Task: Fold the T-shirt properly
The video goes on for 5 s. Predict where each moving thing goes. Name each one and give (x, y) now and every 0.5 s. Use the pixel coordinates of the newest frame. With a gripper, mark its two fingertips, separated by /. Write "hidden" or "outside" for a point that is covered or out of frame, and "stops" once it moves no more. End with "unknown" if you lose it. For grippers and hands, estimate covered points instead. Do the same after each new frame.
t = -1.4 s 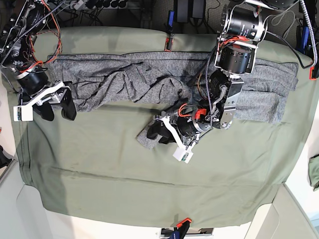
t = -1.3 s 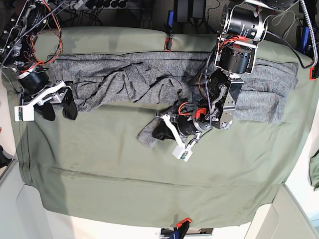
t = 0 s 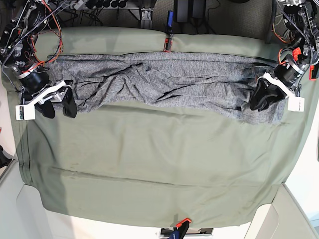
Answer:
grey T-shirt: (172, 84) (172, 84) (172, 84) (172, 84) (172, 84) (170, 84) (168, 84) (155, 85) (133, 82) (136, 81) (138, 81)
robot's left gripper: (256, 109)/(250, 108) (294, 114)/(280, 114) (303, 95)/(293, 100) (290, 88)/(281, 92) (286, 90)/(278, 95) (273, 97)/(263, 101) (269, 103)/(267, 104) (229, 119)/(227, 118) (163, 88)/(160, 85) (156, 99)/(143, 86) (144, 101)/(131, 86)
robot's right gripper: (69, 117)/(51, 118) (69, 117)/(51, 118) (69, 117)/(51, 118) (70, 117)/(51, 118) (70, 117)/(51, 117) (70, 118)/(52, 118) (70, 118)/(52, 118) (70, 118)/(52, 118) (53, 116)/(37, 114) (39, 99)/(24, 96) (69, 90)/(54, 89)

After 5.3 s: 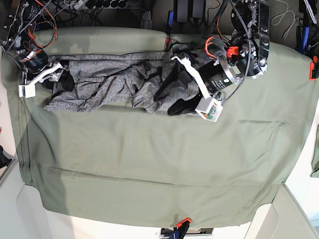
grey T-shirt: (139, 81) (150, 80) (170, 81) (179, 81) (179, 81) (179, 81) (179, 81) (179, 81) (179, 81) (176, 84) (174, 93)
robot's left gripper: (166, 109)/(152, 96) (210, 120)/(195, 109) (253, 131)/(238, 123) (255, 131)/(241, 123) (255, 132)/(240, 123) (242, 111)/(241, 111) (204, 60)/(204, 60) (203, 56)/(203, 56) (204, 47)/(203, 47) (197, 65)/(197, 64) (201, 98)/(201, 97)
robot's right gripper: (69, 90)/(55, 89) (66, 92)/(66, 92) (157, 99)/(157, 99) (227, 79)/(215, 91) (238, 75)/(226, 89) (180, 122)/(180, 122) (148, 144)/(148, 144) (150, 133)/(149, 133) (151, 137)/(151, 137) (163, 132)/(163, 132) (153, 130)/(153, 130)

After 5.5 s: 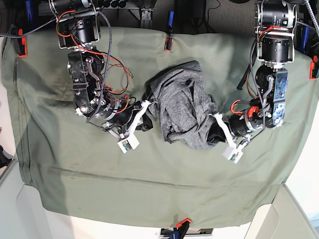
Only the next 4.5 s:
grey T-shirt: (182, 105) (181, 110) (181, 111) (180, 111) (181, 112) stops
robot's left gripper: (205, 136)/(205, 136) (197, 154)/(197, 154) (215, 140)/(215, 139) (198, 119)/(198, 118) (190, 127)/(190, 127) (200, 154)/(200, 154) (192, 129)/(192, 128) (205, 96)/(205, 96) (220, 11)/(219, 11) outside
robot's right gripper: (149, 130)/(149, 130) (150, 128)/(150, 128) (164, 142)/(164, 142) (164, 142)/(164, 142) (164, 142)/(164, 142) (164, 142)/(164, 142) (148, 146)/(148, 146) (100, 120)/(100, 120) (85, 33)/(84, 33) outside

